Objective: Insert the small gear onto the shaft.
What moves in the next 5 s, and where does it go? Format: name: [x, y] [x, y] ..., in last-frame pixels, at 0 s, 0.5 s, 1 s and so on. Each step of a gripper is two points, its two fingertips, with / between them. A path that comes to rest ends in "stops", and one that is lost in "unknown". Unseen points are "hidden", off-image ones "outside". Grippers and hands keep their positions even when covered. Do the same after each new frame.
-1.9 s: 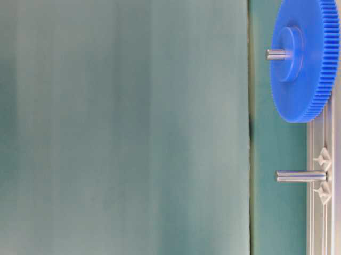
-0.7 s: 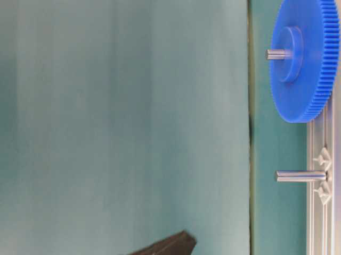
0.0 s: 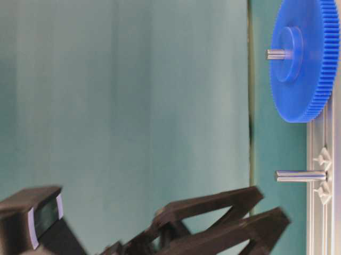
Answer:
small blue gear: hidden hidden hidden hidden hidden hidden hidden hidden [340, 189] [282, 191] [230, 189]
black gripper: [261, 193]/[286, 216] [324, 185]/[340, 208] outside outside outside outside outside outside [333, 187]/[340, 202] [271, 188]/[281, 203] [215, 184]/[227, 199]

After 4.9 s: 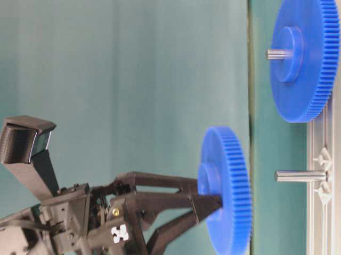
small blue gear: [225, 192] [247, 180] [270, 178] [276, 177] stops
black gripper: [210, 186]/[222, 202] [230, 176]/[244, 188] [254, 175]/[269, 186] [260, 173]/[276, 184] [260, 171]/[277, 182] [260, 170]/[277, 180] [260, 170]/[277, 180] [260, 169]/[277, 179] [260, 168]/[277, 178] [260, 169]/[276, 179] [258, 168]/[274, 178]

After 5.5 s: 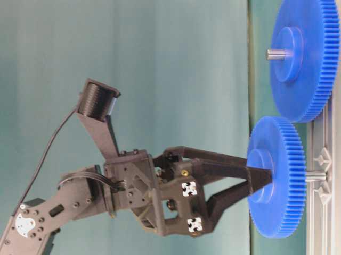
small blue gear: [277, 177] [277, 177] [278, 177] [295, 177] [313, 177] stops
black gripper: [256, 166]/[272, 176] [235, 165]/[256, 176] [243, 168]/[262, 178] [227, 161]/[242, 170] [200, 158]/[214, 165] [181, 176]/[191, 185] [164, 212]/[171, 225] [153, 239]/[159, 250] [146, 250]/[151, 254] outside outside

